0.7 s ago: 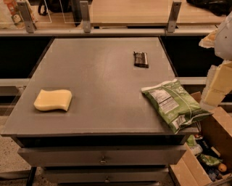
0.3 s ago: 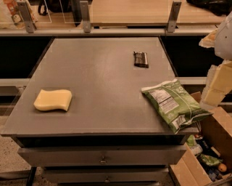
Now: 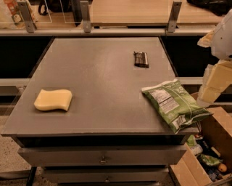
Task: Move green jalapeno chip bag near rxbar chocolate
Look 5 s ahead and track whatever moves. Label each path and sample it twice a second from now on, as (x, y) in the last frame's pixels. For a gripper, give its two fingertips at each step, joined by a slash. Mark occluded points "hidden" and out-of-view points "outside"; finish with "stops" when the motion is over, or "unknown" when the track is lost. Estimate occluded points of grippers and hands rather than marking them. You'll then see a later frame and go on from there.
green jalapeno chip bag: (175, 105) (175, 105) (175, 105) (175, 105) (175, 105) (175, 105) (175, 105) (174, 105) (172, 103) (169, 100) (169, 101)
robot gripper with cream fingers: (198, 43)/(200, 104) (196, 45)/(196, 101) (196, 47)/(195, 100) (201, 50)/(200, 102) (207, 57)/(207, 109) (212, 67)/(213, 120) (208, 79)/(208, 128) (201, 91)/(201, 127) (194, 103)/(194, 113) (189, 99)/(189, 105) (190, 99)/(190, 106)

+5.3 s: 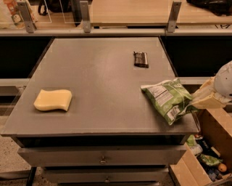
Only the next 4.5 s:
green jalapeno chip bag: (170, 100) (172, 91) (175, 79) (174, 66) (169, 56) (163, 50) (162, 47) (162, 46) (161, 49) (161, 56)
robot gripper with cream fingers: (191, 97)/(191, 104) (192, 85)/(192, 91) (192, 72)/(191, 77) (192, 58)/(191, 63) (187, 48)/(185, 53) (179, 41)/(177, 46) (176, 39)/(174, 43) (175, 38)/(173, 43) (173, 41)/(171, 45) (175, 34)/(162, 61)

